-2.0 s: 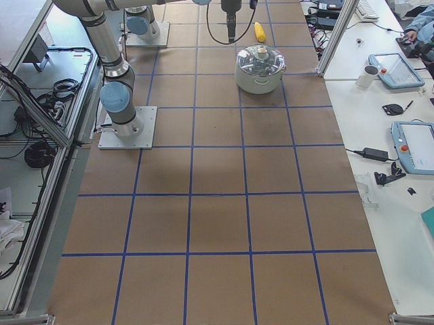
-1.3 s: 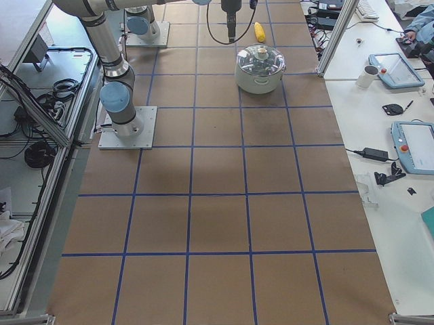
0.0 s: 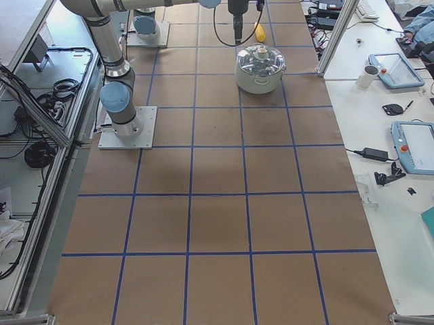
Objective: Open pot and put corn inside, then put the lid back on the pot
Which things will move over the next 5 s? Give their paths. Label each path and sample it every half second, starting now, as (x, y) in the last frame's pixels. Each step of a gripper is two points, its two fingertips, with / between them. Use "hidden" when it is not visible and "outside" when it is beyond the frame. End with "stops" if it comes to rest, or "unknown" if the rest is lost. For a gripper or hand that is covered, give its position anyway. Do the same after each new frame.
glass pot lid: (260, 60) (260, 60) (260, 60) (260, 60) (260, 59) (262, 58) (261, 55) (253, 47) (244, 44) (237, 47) (237, 47)
yellow corn cob: (259, 32) (259, 32) hidden hidden hidden hidden (260, 29) (262, 20) (263, 17) (261, 24) (260, 35)
left gripper: (238, 45)/(238, 38) (255, 52)/(254, 45) (263, 55)/(262, 49) (263, 57)/(262, 50) (263, 57)/(263, 51) (264, 55)/(264, 50) (264, 51)/(264, 48) (256, 42)/(256, 39) (247, 38)/(247, 35) (240, 42)/(240, 39) (240, 42)/(240, 39)
right gripper: outside (256, 22)/(264, 21) (256, 24)/(264, 23) (256, 28)/(264, 27) (256, 32)/(264, 31) (256, 31)/(264, 30) (257, 29)/(264, 28) (259, 20)/(266, 18) (259, 17)/(267, 15) (258, 24)/(265, 22) (256, 35)/(264, 32)

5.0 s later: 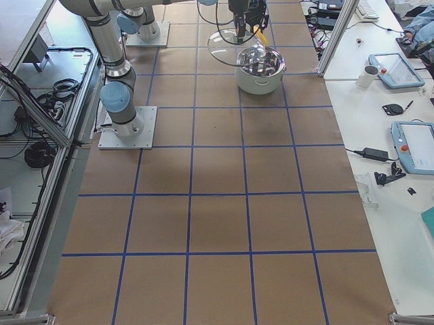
glass pot lid: (237, 47) (237, 47) (237, 47) (237, 47) (237, 47) (237, 47) (237, 47) (240, 47) (251, 46) (257, 52) (259, 55)
yellow corn cob: (260, 35) (262, 48) (260, 57) (259, 67) (255, 70) stops
left gripper: (240, 42)/(240, 39) (240, 42)/(240, 39) (240, 42)/(240, 39) (240, 42)/(240, 39) (240, 42)/(240, 39) (240, 42)/(240, 39) (241, 42)/(241, 39) (243, 42)/(243, 39) (253, 42)/(252, 39) (259, 48)/(258, 45) (260, 51)/(260, 48)
right gripper: (256, 35)/(264, 32) (258, 48)/(265, 45) (255, 54)/(266, 50) (253, 60)/(268, 56) (252, 50)/(268, 46) (251, 28)/(265, 24) outside outside outside outside outside

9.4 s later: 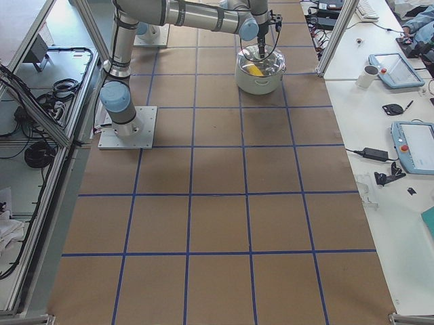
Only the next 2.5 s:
left gripper: (262, 57)/(261, 53) (261, 58)/(261, 53) (261, 59)/(261, 52) (258, 54)/(258, 47) (252, 48)/(251, 41) (241, 47)/(241, 40)

